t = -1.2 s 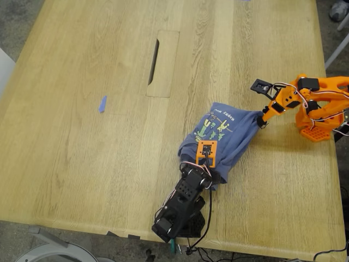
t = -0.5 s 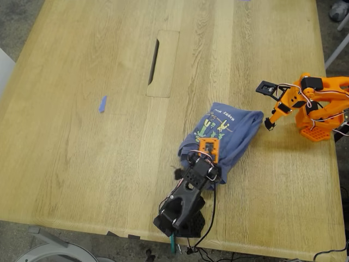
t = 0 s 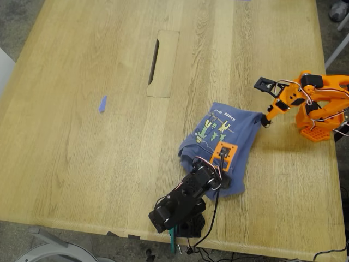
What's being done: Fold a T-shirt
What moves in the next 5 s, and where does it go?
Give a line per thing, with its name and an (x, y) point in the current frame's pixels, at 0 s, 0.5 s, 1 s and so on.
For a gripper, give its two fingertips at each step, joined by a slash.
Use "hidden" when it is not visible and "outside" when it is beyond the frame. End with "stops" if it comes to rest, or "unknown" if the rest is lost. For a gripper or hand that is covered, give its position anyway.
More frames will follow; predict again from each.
left gripper: (206, 172)/(225, 183) (196, 157)/(224, 161) (189, 154)/(215, 152) (182, 160)/(204, 159) (178, 165)/(197, 165) (175, 168)/(192, 167) (173, 168)/(190, 166) (181, 155)/(203, 153) (183, 153)/(207, 152) (178, 157)/(197, 154) (170, 159)/(188, 154)
right gripper: (263, 119)/(266, 126) (240, 117)/(243, 122) (225, 125)/(227, 131) (226, 135)/(229, 141) (237, 133)/(240, 139) (249, 132)/(252, 138) (268, 120)/(271, 125) (240, 118)/(244, 123) (226, 128)/(229, 133) (238, 134)/(241, 140) (257, 129)/(260, 135)

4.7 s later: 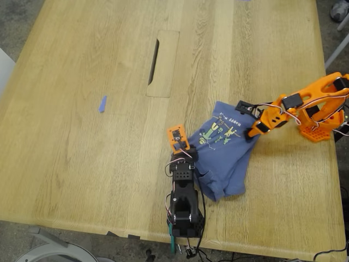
blue printed T-shirt: (220, 150) (212, 152) (208, 153) stops
left gripper: (174, 158)/(193, 154) (167, 160)/(184, 154) (163, 161)/(181, 154) (165, 162)/(185, 157) (154, 165)/(178, 160) (141, 185)/(150, 174) (132, 203)/(135, 194) (141, 211)/(142, 203) (143, 213)/(144, 205) stops
right gripper: (245, 134)/(248, 140) (265, 125)/(269, 131) (278, 117)/(281, 122) (276, 111)/(278, 117) (277, 107)/(279, 113) (290, 92)/(291, 97) (311, 85)/(313, 88) (322, 86)/(325, 88) (326, 86)/(328, 88) stops

